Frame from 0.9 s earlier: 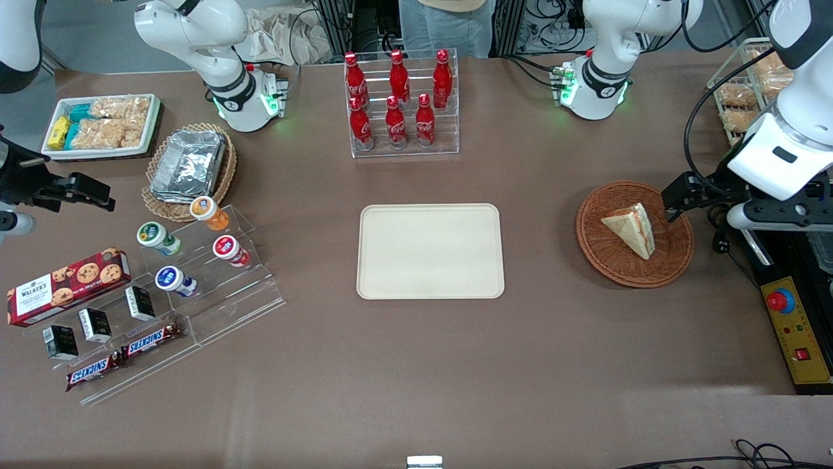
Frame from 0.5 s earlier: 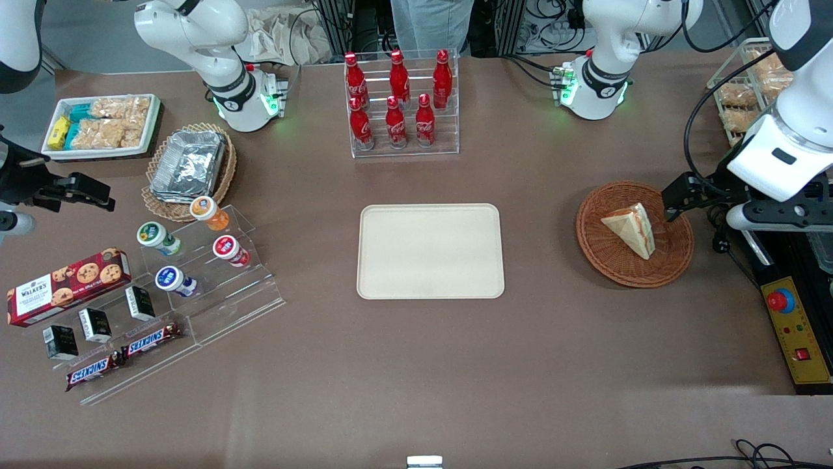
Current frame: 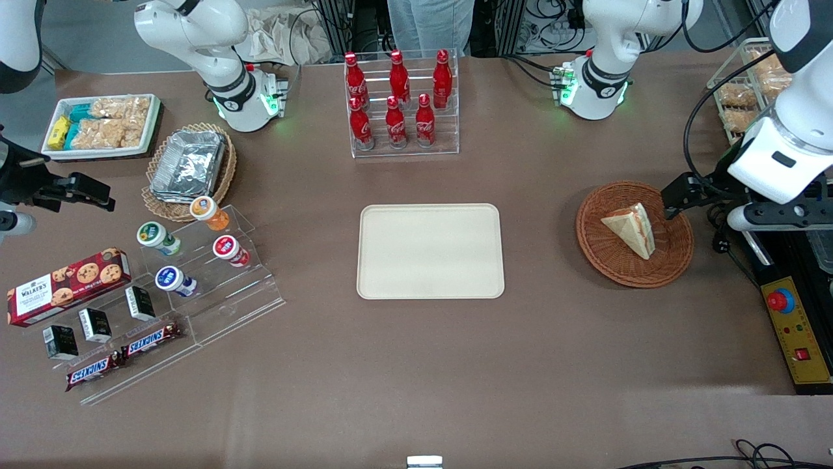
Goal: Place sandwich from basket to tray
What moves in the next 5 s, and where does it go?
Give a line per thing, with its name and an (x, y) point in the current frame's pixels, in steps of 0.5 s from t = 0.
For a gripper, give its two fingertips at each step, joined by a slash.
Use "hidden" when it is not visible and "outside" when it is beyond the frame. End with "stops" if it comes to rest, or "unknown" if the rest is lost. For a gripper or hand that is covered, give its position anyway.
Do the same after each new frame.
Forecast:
triangular sandwich: (630, 229) (630, 229) (630, 229) (630, 229) (630, 229) (630, 229) (636, 229) (639, 225) (567, 231) (510, 239) (479, 250)
gripper: (667, 216)/(723, 214) (680, 211)/(724, 188) (688, 186)/(717, 155) (671, 196)/(694, 167) (639, 234)/(660, 208) (627, 239)/(646, 214) (628, 237)/(638, 225) (657, 221)/(667, 212) (581, 212)/(592, 209) (500, 231)/(510, 230) (476, 244)/(485, 244)

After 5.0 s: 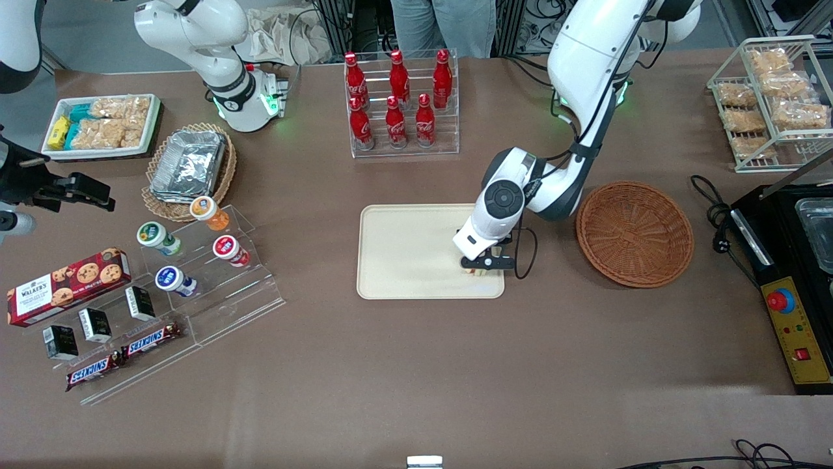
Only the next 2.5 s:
gripper: (476, 244)/(485, 244) (471, 247)/(493, 247) (466, 258)/(502, 256) (556, 245)/(602, 243) (657, 250)/(707, 249) (667, 246)/(723, 246)

